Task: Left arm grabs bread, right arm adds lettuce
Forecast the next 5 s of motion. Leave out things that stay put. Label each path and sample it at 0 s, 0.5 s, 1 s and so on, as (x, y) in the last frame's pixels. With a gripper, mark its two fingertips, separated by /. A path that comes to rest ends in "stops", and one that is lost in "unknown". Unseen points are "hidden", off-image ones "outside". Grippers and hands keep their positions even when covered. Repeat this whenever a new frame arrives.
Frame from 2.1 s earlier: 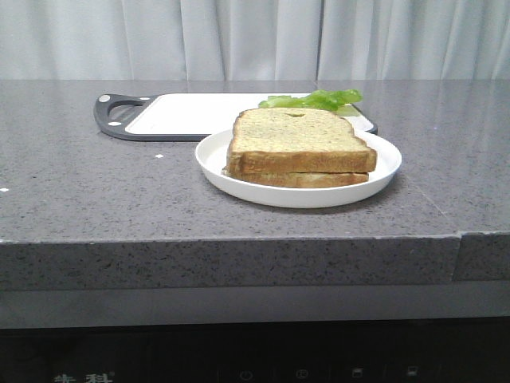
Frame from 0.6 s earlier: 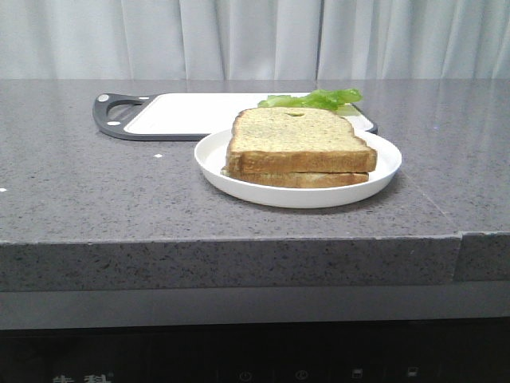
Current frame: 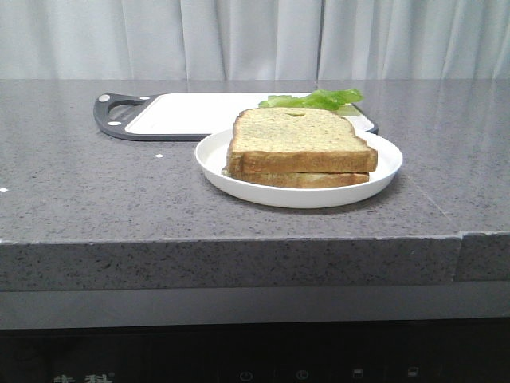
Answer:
thick bread slice: (301, 140) (301, 140) (301, 140) (301, 140) (302, 140) (303, 140) (285, 125) (230, 49) (156, 5) (78, 4) (18, 2)
left gripper: outside outside outside (214, 119)/(288, 111) (225, 137)/(291, 130) (238, 140)/(277, 133) (237, 105)/(255, 99) outside outside outside outside

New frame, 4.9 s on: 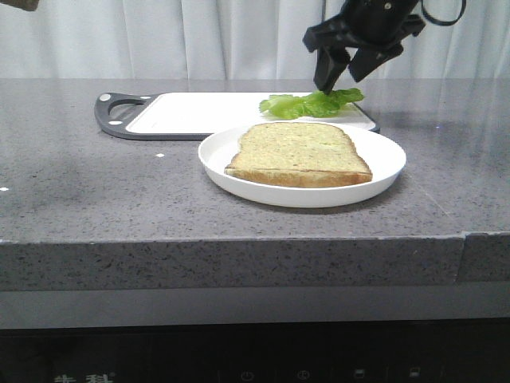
thick bread slice: (18, 2) (18, 2) (18, 3) (18, 3) (18, 3) (19, 4) (20, 36) (149, 56) (292, 73) (313, 105) (311, 114)
green lettuce leaf: (310, 105) (314, 105) (318, 50) (295, 78) (293, 123) (288, 136) (287, 138) (287, 138) (287, 138) (286, 143) (285, 144)
left gripper: outside outside outside outside outside outside outside outside (247, 62)/(264, 51) (247, 93)/(265, 79) outside
right gripper: (323, 93)/(355, 81) (325, 109)/(333, 109) (330, 46)/(337, 47) (308, 70)/(319, 75) (310, 113)/(321, 118) (307, 89)/(336, 81) outside outside outside outside outside

